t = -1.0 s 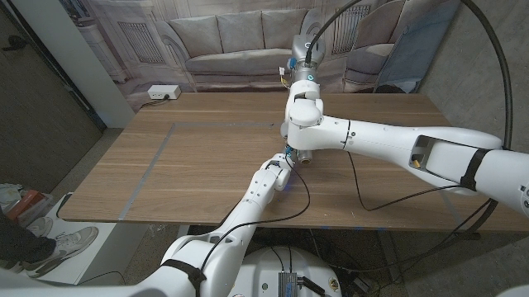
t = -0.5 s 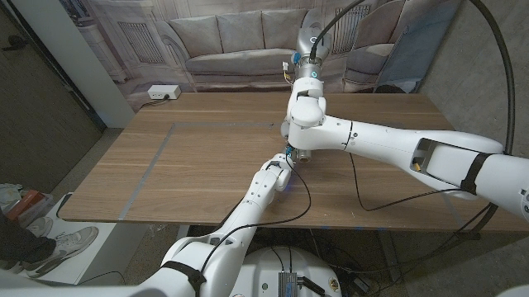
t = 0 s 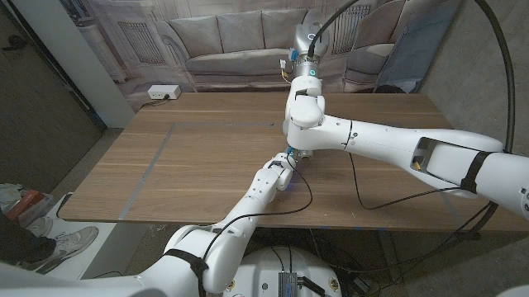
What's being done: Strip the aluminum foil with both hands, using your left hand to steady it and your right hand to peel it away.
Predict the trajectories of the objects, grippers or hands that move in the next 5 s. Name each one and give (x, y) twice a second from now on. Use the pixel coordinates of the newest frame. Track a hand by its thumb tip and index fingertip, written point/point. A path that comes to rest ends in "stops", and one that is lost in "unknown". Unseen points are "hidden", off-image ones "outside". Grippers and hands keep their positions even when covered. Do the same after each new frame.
left robot hand: (293, 104)/(312, 94) (304, 107)/(321, 96) (308, 109)/(325, 98) (307, 109)/(324, 98) (303, 110)/(319, 98) (300, 108)/(317, 97) (298, 106)/(315, 96) (296, 106)/(313, 95) (294, 105)/(310, 94) stops
right robot hand: (298, 42)/(308, 35) (296, 40)/(306, 33) (294, 38)/(303, 31) (294, 37)/(303, 30) (296, 35)/(305, 27) (298, 28)/(308, 21) (298, 22)/(308, 14) (293, 18)/(309, 9) (289, 13)/(309, 4) (284, 7)/(310, 0) (290, 0)/(317, 1)

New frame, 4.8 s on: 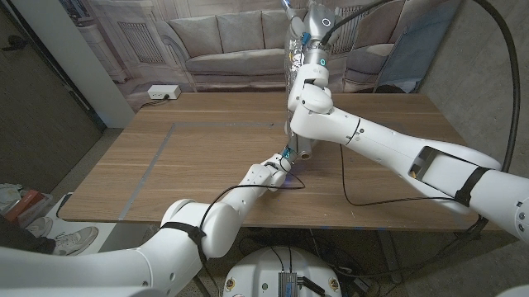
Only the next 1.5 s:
aluminum foil roll: (301, 98) (303, 98) (309, 102) (312, 104)
right robot hand: (283, 0)/(311, 2) (299, 0)/(326, 0) (318, 0)/(333, 2) (330, 0)/(338, 3)

